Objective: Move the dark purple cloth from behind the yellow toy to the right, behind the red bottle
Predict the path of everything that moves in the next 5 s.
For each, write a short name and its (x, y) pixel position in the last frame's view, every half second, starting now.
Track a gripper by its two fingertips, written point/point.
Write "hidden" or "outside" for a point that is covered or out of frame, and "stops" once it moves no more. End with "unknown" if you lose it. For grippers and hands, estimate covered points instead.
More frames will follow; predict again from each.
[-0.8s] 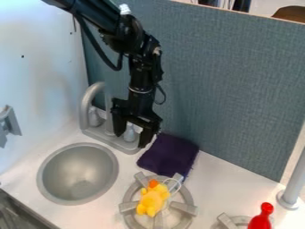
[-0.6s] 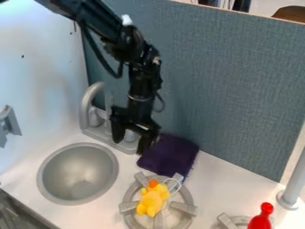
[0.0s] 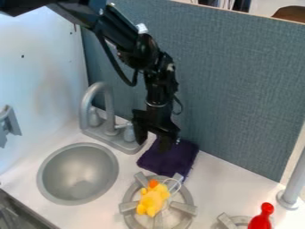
dark purple cloth: (169, 156) (169, 156) (169, 156) (172, 157) (187, 165) (203, 174) (220, 184) (227, 187) stops
black robot gripper: (140, 144)/(163, 152) (143, 149)/(168, 159) (142, 150)/(167, 160) (146, 152)/(170, 162) (160, 160)/(184, 171) (176, 169)/(200, 181) (192, 177)/(217, 190) (199, 181)/(226, 198) (201, 182)/(230, 204) (203, 183)/(234, 210) (203, 184)/(236, 214)

